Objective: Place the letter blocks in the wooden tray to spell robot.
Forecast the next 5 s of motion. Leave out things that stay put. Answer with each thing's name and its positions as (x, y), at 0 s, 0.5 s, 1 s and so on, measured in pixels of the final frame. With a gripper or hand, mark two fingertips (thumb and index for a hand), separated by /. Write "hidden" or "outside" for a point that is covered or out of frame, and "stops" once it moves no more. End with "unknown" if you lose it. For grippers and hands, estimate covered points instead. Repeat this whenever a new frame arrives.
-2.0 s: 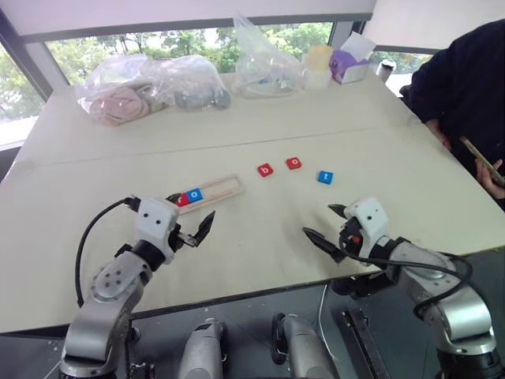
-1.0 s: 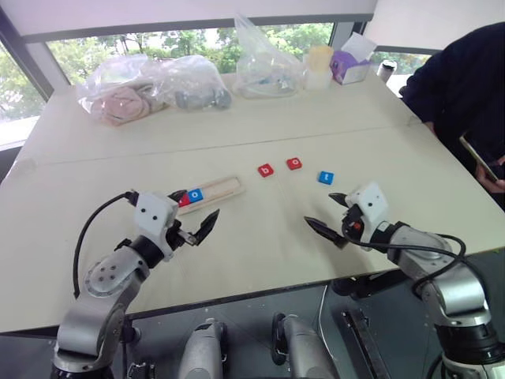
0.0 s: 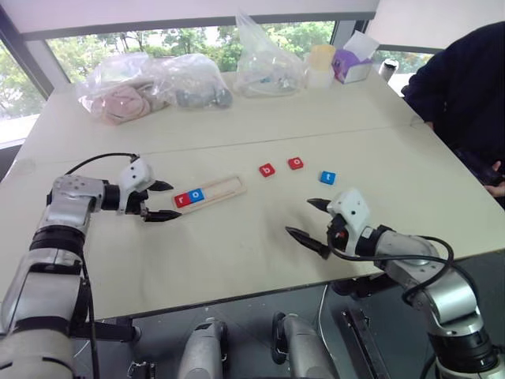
wooden tray: (209, 195) (215, 193) (219, 193) (220, 193) (226, 192) (252, 209) (264, 216) (267, 217) (269, 219) (268, 219) (262, 219)
red r block: (182, 200) (188, 198) (193, 197) (193, 197) (200, 197) (225, 208) (237, 214) (239, 216) (241, 219) (241, 220) (234, 220)
blue o block: (196, 195) (201, 193) (206, 192) (208, 192) (215, 193) (239, 207) (252, 213) (254, 215) (256, 217) (256, 217) (249, 217)
red b block: (267, 170) (273, 171) (277, 171) (278, 171) (282, 171) (284, 172) (284, 172) (283, 172) (282, 171) (282, 171) (274, 171)
red o block: (295, 163) (301, 165) (306, 166) (307, 166) (312, 167) (313, 167) (313, 167) (312, 167) (311, 167) (311, 167) hidden
blue t block: (327, 178) (334, 180) (338, 181) (339, 182) (343, 182) (345, 183) (345, 183) (344, 183) (342, 183) (342, 182) hidden
dark smartphone: (478, 167) (484, 174) (489, 178) (490, 178) (494, 181) (495, 181) (495, 181) (494, 181) (493, 181) (493, 180) (484, 172)
left gripper: (174, 188)/(182, 214) (181, 189)/(189, 216) (188, 186)/(196, 212) (195, 185)/(204, 210) (202, 186)/(210, 210) (228, 198)/(232, 224) (241, 203)/(244, 230) (242, 205)/(247, 234) (243, 208)/(250, 238) (230, 200)/(239, 231) (194, 178)/(211, 208)
right gripper: (307, 200)/(285, 227) (307, 201)/(285, 229) (308, 202)/(286, 229) (308, 201)/(286, 228) (308, 201)/(286, 227) (306, 201)/(284, 229) (304, 202)/(282, 229) (302, 203)/(280, 230) (300, 205)/(278, 231) (300, 204)/(279, 231) (294, 159)/(267, 176)
hand on the left: (434, 127)/(437, 135) (441, 133)/(443, 140) (447, 135)/(449, 143) (447, 136)/(450, 144) (454, 139)/(457, 147) (456, 140)/(459, 147) (456, 140)/(459, 147) (455, 139)/(457, 147) (454, 138)/(456, 146) (453, 137)/(455, 145) (443, 132)/(446, 140)
hand on the right: (499, 163)/(484, 186) (503, 173)/(491, 193) (503, 181)/(496, 196) (503, 182)/(497, 197) outside outside outside outside outside outside (503, 174)/(493, 191)

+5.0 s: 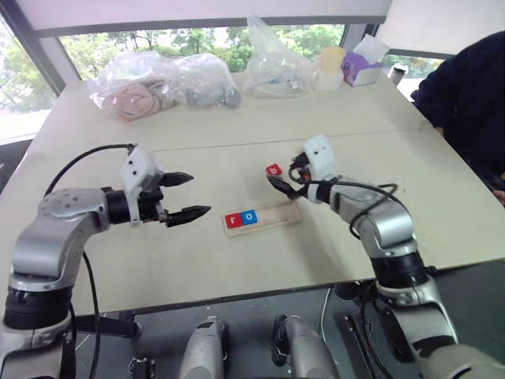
red b block: (274, 171) (272, 170) (270, 168) (306, 189) (334, 205) (335, 206) (331, 207) (334, 208) (321, 207) (309, 206) (270, 208)
left gripper: (194, 178)/(211, 208) (190, 192)/(211, 220) (188, 192)/(211, 220) (194, 195)/(215, 224) (200, 197)/(218, 227) (199, 200)/(219, 230) stops
right gripper: (294, 159)/(267, 176) (278, 162)/(256, 178) (274, 164)/(264, 171) (311, 185)/(299, 191) (339, 201)/(326, 207) (345, 188)/(317, 208) (338, 198)/(331, 226) (330, 195)/(325, 221) (318, 197)/(316, 218) (307, 198)/(307, 215) (267, 200)/(271, 216)
hand on the right: (503, 174)/(493, 191) (503, 171)/(491, 189) (498, 166)/(483, 186) (501, 167)/(486, 186) (502, 166)/(487, 186) (503, 167)/(492, 186) (502, 163)/(488, 184) (503, 167)/(491, 186) (502, 165)/(488, 184) (500, 162)/(485, 182) (503, 166)/(489, 186)

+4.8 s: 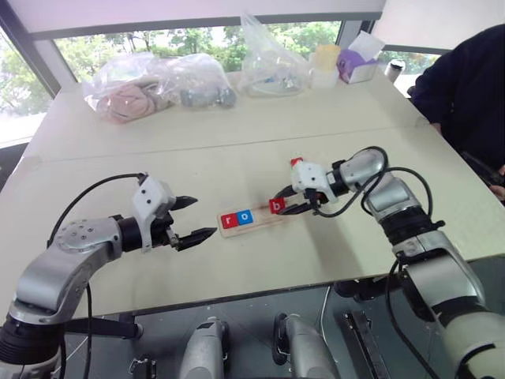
red b block: (277, 205) (260, 213) (258, 210) (257, 212) (256, 213) (256, 213) (256, 213) (255, 213) (256, 213) (257, 213) (262, 214)
red o block: (297, 163) (296, 163) (295, 163) (295, 163) hidden (294, 163) (292, 163) (290, 163) (312, 179) (322, 196) (316, 207)
left gripper: (198, 200)/(217, 228) (196, 205)/(217, 234) (196, 205)/(216, 233) (196, 204)/(216, 232) (197, 203)/(218, 231) (200, 202)/(221, 231) (200, 202)/(221, 231) (200, 202)/(220, 231) (205, 203)/(225, 233) stops
right gripper: (274, 197)/(277, 213) (257, 205)/(263, 220) (255, 201)/(260, 217) (253, 193)/(261, 219) (258, 174)/(262, 203) (290, 160)/(274, 175) (299, 157)/(281, 165) (295, 159)/(282, 167) (317, 175)/(304, 182) (327, 192)/(314, 199) (323, 203)/(309, 211)

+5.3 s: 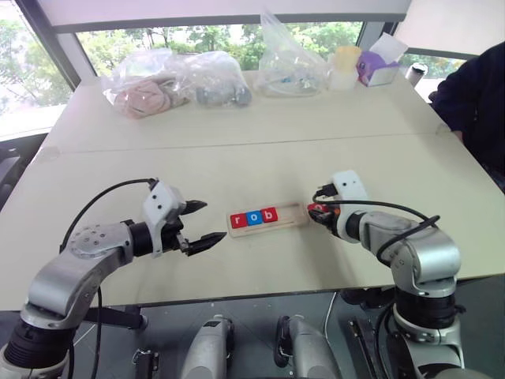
red o block: (316, 208) (330, 211) (332, 213) (332, 213) (334, 213) (335, 214) (319, 210) (297, 207) (287, 210) stops
right gripper: (323, 204)/(309, 212) (336, 204)/(320, 214) (341, 197)/(318, 217) (331, 188)/(324, 222) (330, 191)/(330, 224) (330, 195)/(330, 224) (315, 198)/(316, 220) (292, 200)/(296, 216) (282, 201)/(286, 220) (285, 184)/(288, 215) (309, 144)/(296, 172)

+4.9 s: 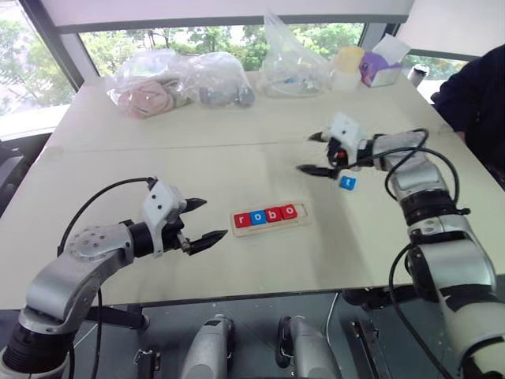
blue o block: (258, 217) (254, 217) (255, 217) (256, 217) (255, 217) (251, 218) stops
red b block: (273, 215) (270, 214) (271, 214) (271, 214) (270, 214) (265, 216) stops
red o block: (289, 212) (285, 211) (286, 211) (286, 211) (286, 211) (279, 212) stops
blue t block: (347, 183) hidden hidden hidden hidden (345, 182) (344, 181) (342, 181) (339, 185) (327, 207) (327, 214)
right gripper: (308, 139)/(296, 167) (316, 162)/(298, 189) (305, 174)/(290, 202) (308, 178)/(292, 205) (309, 184)/(293, 210) (301, 187)/(286, 214) (341, 152)/(314, 172) (355, 170)/(329, 182) (347, 178)/(325, 186) (333, 202)/(320, 211) (332, 199)/(306, 223)

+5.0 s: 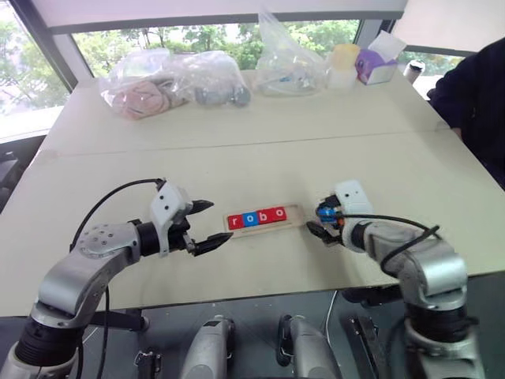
blue t block: (327, 214) (321, 215) (324, 216) (313, 217) (297, 210) stops
right gripper: (332, 199)/(306, 223) (327, 201)/(324, 233) (320, 197)/(319, 228) (316, 209)/(315, 225) (300, 202)/(300, 219) (294, 203)/(295, 219) (295, 202)/(296, 219) (295, 201)/(296, 218) (294, 199)/(295, 216) (293, 201)/(295, 220) (294, 178)/(297, 208)

